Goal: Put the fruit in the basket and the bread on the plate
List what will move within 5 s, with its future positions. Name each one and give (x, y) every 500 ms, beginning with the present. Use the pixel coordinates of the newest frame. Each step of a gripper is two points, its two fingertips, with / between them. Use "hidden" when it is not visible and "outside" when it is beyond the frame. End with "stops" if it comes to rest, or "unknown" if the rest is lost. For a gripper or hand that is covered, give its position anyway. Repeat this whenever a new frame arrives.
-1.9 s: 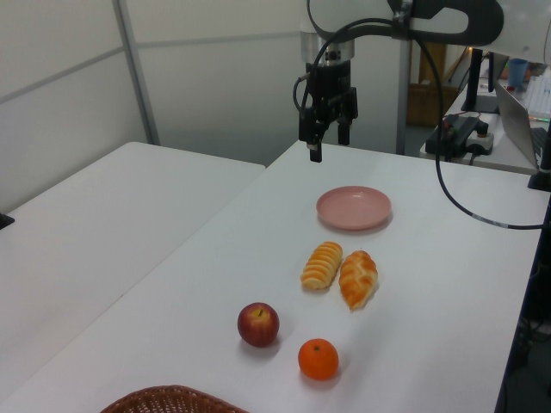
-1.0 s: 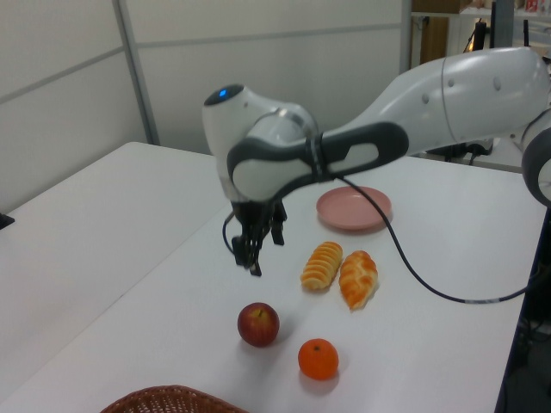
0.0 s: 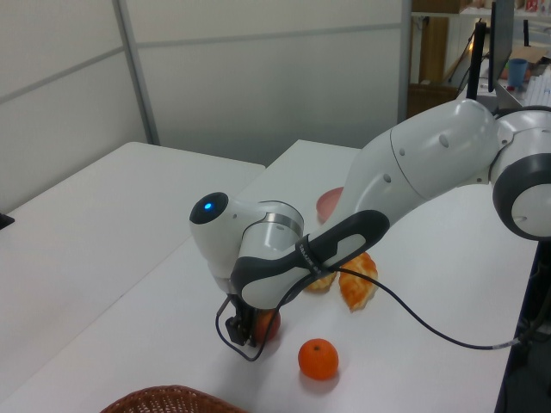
red apple: (260, 324) (242, 309) (217, 341) hidden hidden hidden hidden hidden hidden hidden hidden
gripper: (274, 309)/(252, 343) (261, 303)/(239, 334) (230, 315)/(205, 353) (221, 411)/outside outside (253, 307)/(213, 337) (296, 244)/(255, 249) (314, 249)/(278, 249) (335, 249)/(298, 250) (349, 255)/(312, 256) (342, 261)/(305, 262)

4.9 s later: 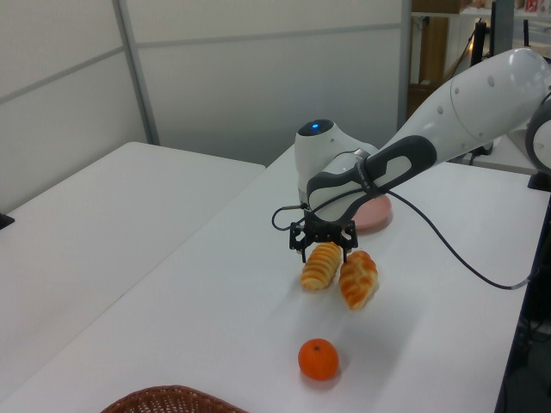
striped bread roll: (321, 265) (319, 266) (316, 225) (348, 188) (348, 198) (348, 206) (346, 206) (346, 206) (346, 206) hidden (346, 206)
gripper: (343, 259)/(306, 260) (333, 271)/(307, 272) (320, 232)/(310, 231) (352, 193)/(342, 190) (352, 201)/(335, 196) (359, 198)/(328, 189) (343, 213)/(307, 214) (332, 250)/(298, 266) (337, 266)/(309, 292) (337, 310)/(315, 344) (332, 329)/(311, 365)

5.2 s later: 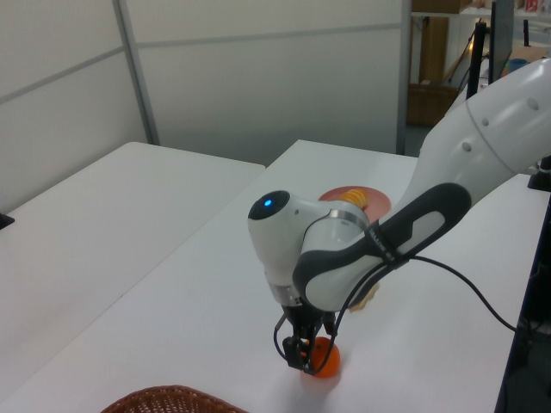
orange: (320, 357) (315, 359) (279, 307) (237, 332) hidden hidden hidden hidden hidden hidden hidden
golden braided bread: (358, 279) hidden (358, 279) (358, 279) hidden (358, 279) (358, 279) (358, 279) (358, 279) (358, 280) (352, 249)
gripper: (331, 336)/(310, 371) (327, 352)/(308, 382) (294, 305)/(270, 331) (252, 327)/(224, 357) (226, 396)/outside (226, 378)/outside (290, 263)/(249, 277) (353, 249)/(312, 254) (369, 266)/(330, 269) (373, 278)/(336, 283) (364, 252)/(347, 253)

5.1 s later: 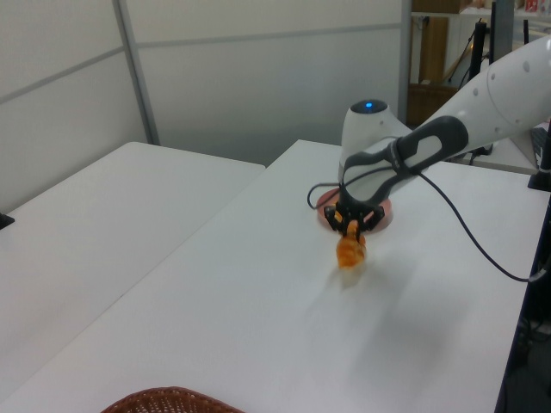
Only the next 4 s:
golden braided bread: (351, 243) (341, 207) (362, 207) stops
gripper: (357, 242)/(344, 242) (347, 202)/(339, 201) (367, 203)/(360, 201) (371, 202)/(346, 197) (355, 198)/(320, 196) (344, 206)/(313, 222) (365, 179)/(341, 198) (365, 173)/(342, 193) (365, 173)/(343, 193)

